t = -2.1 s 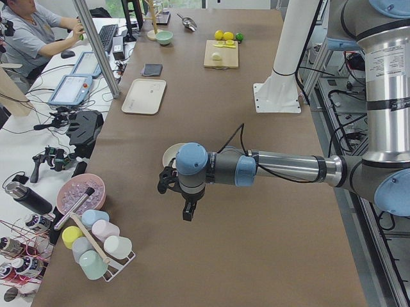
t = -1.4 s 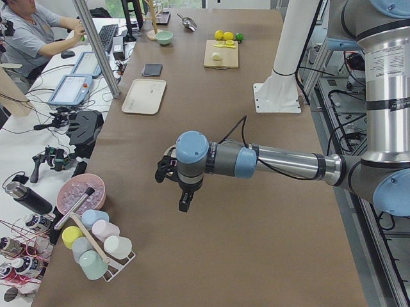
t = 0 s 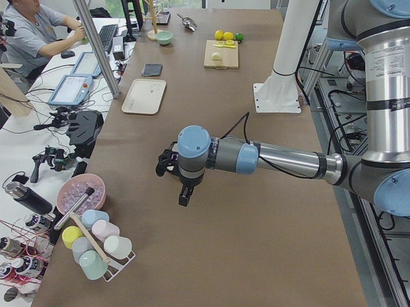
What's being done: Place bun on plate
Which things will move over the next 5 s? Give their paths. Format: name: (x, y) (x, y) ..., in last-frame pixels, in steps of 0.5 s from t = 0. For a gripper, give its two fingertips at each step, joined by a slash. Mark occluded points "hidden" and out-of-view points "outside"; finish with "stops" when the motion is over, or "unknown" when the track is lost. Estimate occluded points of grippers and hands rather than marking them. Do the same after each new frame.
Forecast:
round cream plate: (181, 160) (181, 160) (181, 160) (181, 160) (181, 160) (181, 160) (182, 151) (184, 133) (185, 115) (193, 105) (200, 94)
robot's left gripper: (186, 202)/(194, 180) (187, 196)/(195, 174) (184, 196)/(192, 174) (180, 195)/(187, 175) (181, 189)/(187, 172) (180, 183)/(185, 168) (182, 179)/(184, 170) (181, 164)/(181, 164) (184, 129)/(184, 129) (196, 106)/(196, 105) (204, 100)/(204, 100)
robot's right gripper: (224, 2)/outside (223, 2)/outside (222, 4)/outside (220, 3)/outside (221, 4)/(217, 1) (222, 5)/(219, 1) (222, 6)/(219, 2) (221, 7)/(217, 3) (216, 14)/(213, 11) (214, 28)/(211, 25) (215, 45)/(212, 40)

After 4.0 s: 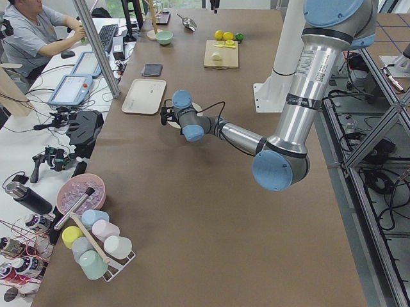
round cream plate: (185, 115) (192, 105) (200, 94) (203, 90) stops
small white bun: (217, 56) (217, 56) (217, 56) (217, 56) (217, 56) (215, 56) (212, 58) (207, 71) (202, 84) hidden hidden
robot's left gripper: (184, 130)/(184, 129) (195, 106)/(195, 105) (204, 100)/(204, 100) (206, 102)/(206, 101) (206, 102)/(205, 101) (204, 105)/(203, 97) (204, 107)/(202, 94) (204, 118)/(203, 105) (203, 128)/(203, 114) stops
robot's right gripper: (216, 13)/(213, 10) (214, 28)/(211, 25) (215, 44)/(212, 40) (217, 54)/(215, 48) (216, 59)/(214, 53) (215, 59)/(215, 57) (210, 59)/(209, 58) (201, 72)/(201, 71) (198, 86)/(198, 85) (200, 91)/(200, 87) (199, 91)/(199, 85)

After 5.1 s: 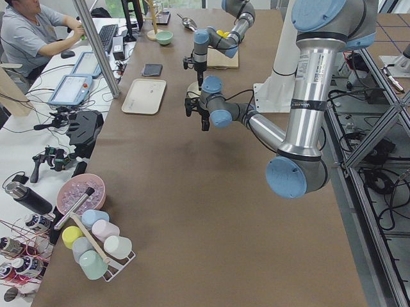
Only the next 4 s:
robot's left gripper: (203, 130)/(202, 115) (198, 135)/(196, 120) (184, 173)/(188, 156) (173, 217)/(177, 195) (172, 228)/(177, 205) (172, 227)/(177, 204) (171, 226)/(176, 203) (173, 227)/(178, 204) (174, 226)/(180, 203)
robot's right gripper: (199, 90)/(198, 83) (196, 66)/(196, 62) (198, 38)/(196, 33) (201, 19)/(197, 15) (203, 15)/(198, 11) stops

